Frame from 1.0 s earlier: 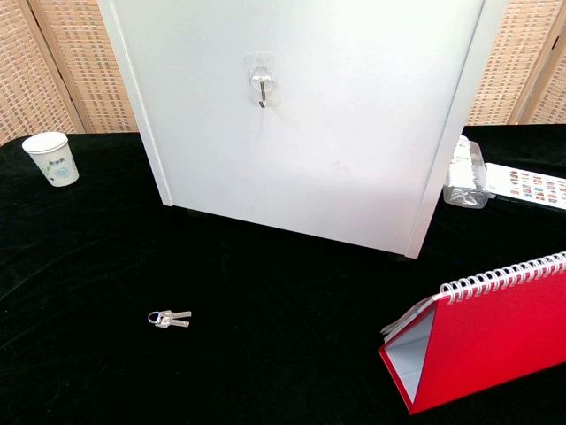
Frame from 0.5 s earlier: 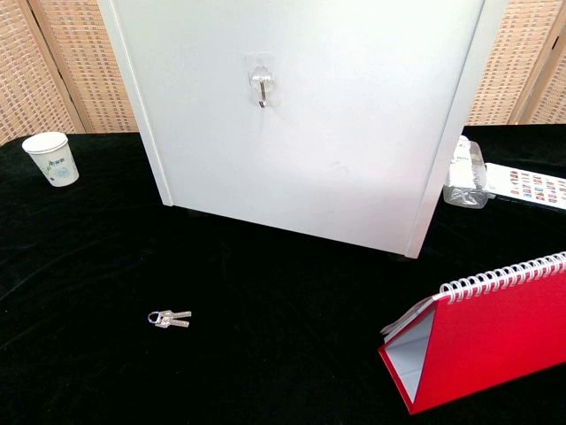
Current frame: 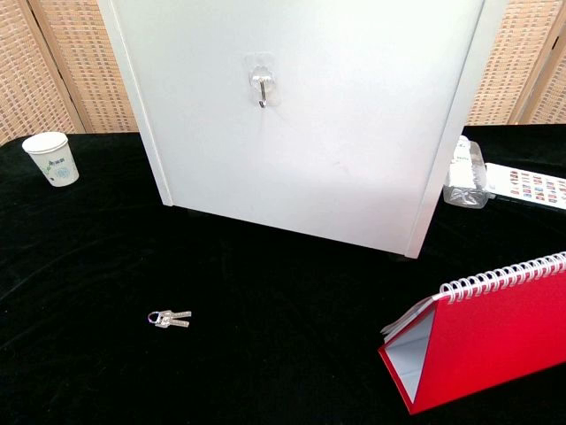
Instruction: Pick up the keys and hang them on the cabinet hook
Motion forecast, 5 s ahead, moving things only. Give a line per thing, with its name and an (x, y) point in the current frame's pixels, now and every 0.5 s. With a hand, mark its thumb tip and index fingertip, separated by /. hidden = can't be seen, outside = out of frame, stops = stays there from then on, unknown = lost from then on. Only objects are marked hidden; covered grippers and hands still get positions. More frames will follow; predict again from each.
silver keys on a ring: (169, 319) (169, 319) (169, 319) (169, 319) (169, 319) (169, 319) (170, 318) (171, 317) (173, 311) (175, 278) (185, 224)
five-fingered robot hand: outside (3, 290)/(38, 242) (81, 293)/(105, 263) (121, 317)/(137, 295) (144, 322)/(157, 306) (152, 324)/(163, 310) (154, 318)/(162, 310) (155, 318)/(162, 311) (157, 306)/(162, 302) (160, 269)/(165, 266) (170, 214)/(176, 212)

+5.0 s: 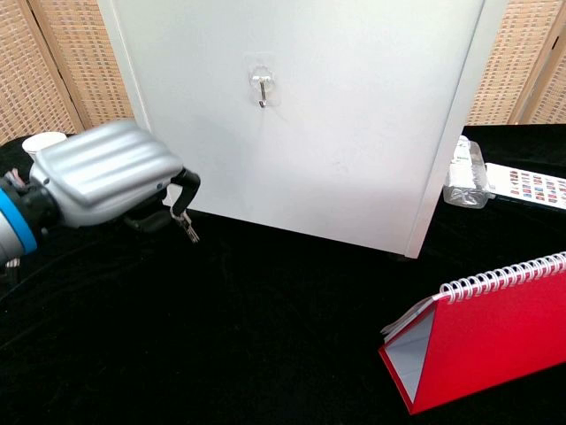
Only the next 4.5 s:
silver keys on a ring: (185, 224) (216, 166) (250, 118) (265, 125) (264, 124) (259, 123) (253, 118) (249, 117) (263, 126) (264, 126)
five-fingered robot hand: (170, 214)/(176, 212) (200, 152)/(207, 149) (238, 104)/(245, 101) (253, 110)/(259, 108) (253, 112)/(260, 108) (242, 125)/(254, 109) (226, 133)/(246, 101) (223, 131)/(250, 94) (223, 129)/(252, 88) (105, 157)/(133, 94)

